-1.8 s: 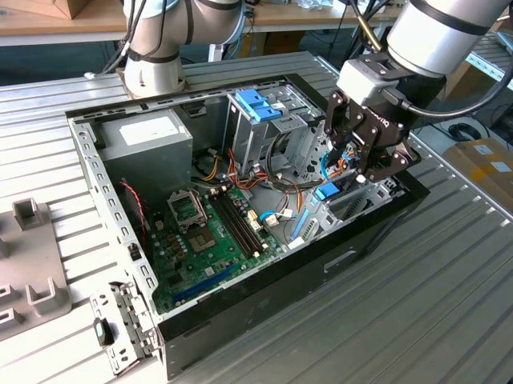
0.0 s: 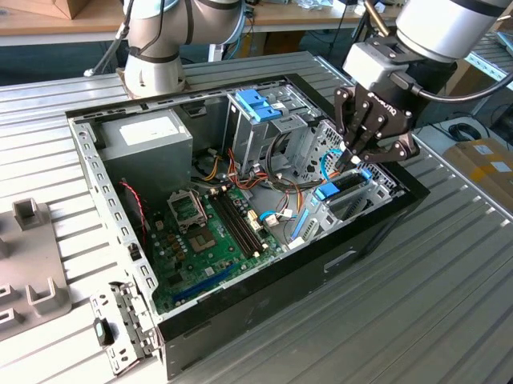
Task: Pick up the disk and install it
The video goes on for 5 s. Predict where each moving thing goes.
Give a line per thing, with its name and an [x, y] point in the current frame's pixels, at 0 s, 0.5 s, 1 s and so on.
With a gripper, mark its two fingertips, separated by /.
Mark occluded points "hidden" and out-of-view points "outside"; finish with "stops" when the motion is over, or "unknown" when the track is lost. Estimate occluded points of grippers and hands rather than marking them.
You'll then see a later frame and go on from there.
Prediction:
multicoloured power cable with connector: [341, 164] [342, 164] [345, 162] [349, 161] [353, 160] [358, 158] [362, 156] stops
gripper: [345, 166]/[345, 167] [348, 166]/[348, 166] [352, 165]/[352, 165] [357, 163]/[357, 163] [362, 162]/[362, 162] [370, 160]/[370, 160] [376, 158]/[376, 158] [379, 156]/[380, 156] stops

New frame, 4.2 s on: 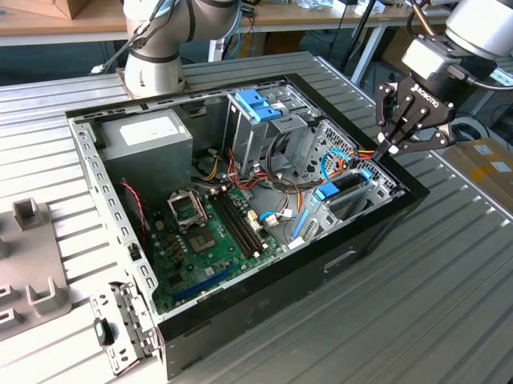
gripper: [380, 156]/[380, 156] [380, 156]/[380, 156] [379, 155]/[382, 158] [373, 149]/[388, 163] [373, 147]/[390, 164] [373, 145]/[389, 162] [373, 144]/[389, 160] [372, 145]/[390, 161] [375, 144]/[393, 159] stops

